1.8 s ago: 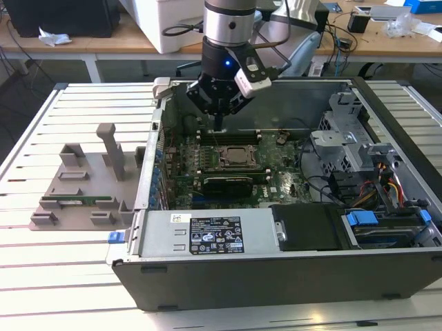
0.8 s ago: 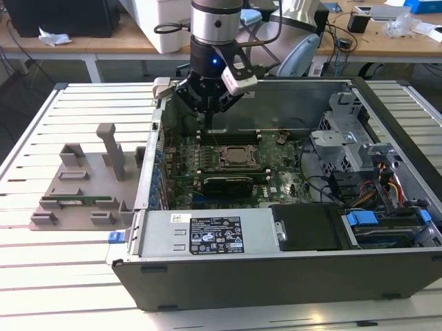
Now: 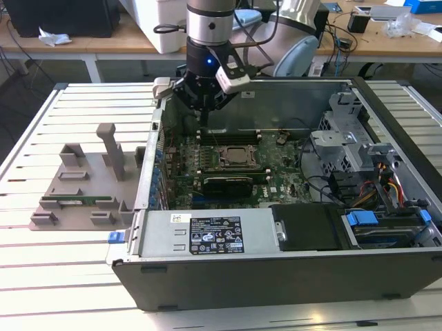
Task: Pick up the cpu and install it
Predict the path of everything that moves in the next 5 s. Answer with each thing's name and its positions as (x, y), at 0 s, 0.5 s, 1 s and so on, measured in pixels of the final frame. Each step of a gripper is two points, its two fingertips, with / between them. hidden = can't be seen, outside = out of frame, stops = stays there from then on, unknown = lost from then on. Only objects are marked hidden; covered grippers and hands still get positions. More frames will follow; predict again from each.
thin metal CPU socket lever: (215, 139) (215, 139) (215, 139) (216, 139) (217, 139) (218, 138) (220, 138) (228, 139) (233, 139) stops
gripper: (203, 124)/(203, 124) (202, 124)/(202, 124) (202, 126)/(202, 126) (204, 127)/(203, 127) (207, 127)/(207, 127) (210, 127)/(210, 127) (214, 127)/(214, 127) (216, 127)/(216, 127) (218, 127)/(218, 127) (220, 128)/(220, 128) (226, 128)/(225, 128)

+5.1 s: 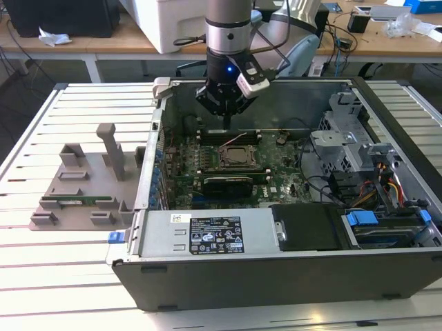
gripper: (226, 128)/(226, 128) (226, 126)/(226, 126) (226, 129)/(225, 129) (225, 134)/(225, 134) (227, 136)/(227, 136) (232, 138)/(231, 138) (234, 139)/(233, 139) (237, 142)/(237, 142) (240, 143)/(240, 143) stops

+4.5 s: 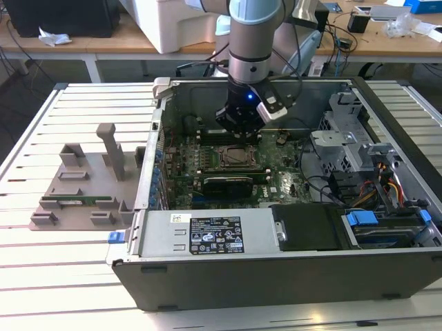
gripper: (241, 144)/(241, 144) (241, 146)/(241, 146) (242, 147)/(241, 147) (242, 147)/(242, 147) (242, 146)/(242, 146) (243, 145)/(242, 145) (243, 144)/(243, 144) (244, 149)/(244, 149) (245, 153)/(244, 153) (245, 151)/(245, 151) (246, 147)/(245, 147)

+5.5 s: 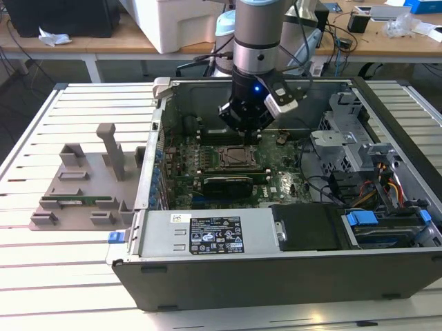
gripper: (246, 144)/(246, 144) (246, 140)/(246, 140) (247, 136)/(247, 136) (247, 133)/(247, 133) (248, 130)/(247, 130) (248, 127)/(248, 127) stops

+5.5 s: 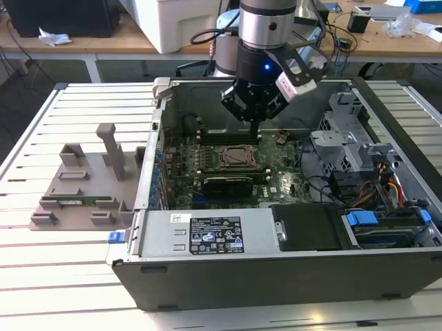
gripper: (252, 135)/(252, 135) (253, 142)/(253, 142) (253, 139)/(252, 139) (252, 132)/(251, 132) (251, 137)/(250, 137) (250, 142)/(249, 142) (248, 147)/(247, 148) (242, 153)/(242, 153) (234, 157)/(233, 157) (228, 162)/(228, 162) (222, 166)/(221, 166)

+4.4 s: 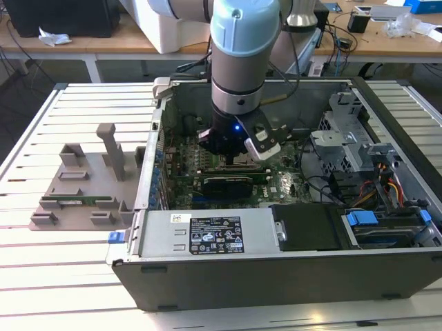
gripper: (230, 161)/(229, 161) (222, 166)/(222, 166) (218, 168)/(218, 168) (216, 169)/(216, 169) (215, 169)/(215, 169) (215, 168)/(215, 168) (215, 167)/(215, 167) (224, 164)/(223, 164) (234, 161)/(234, 161) (238, 159)/(237, 159) (238, 154)/(238, 154)

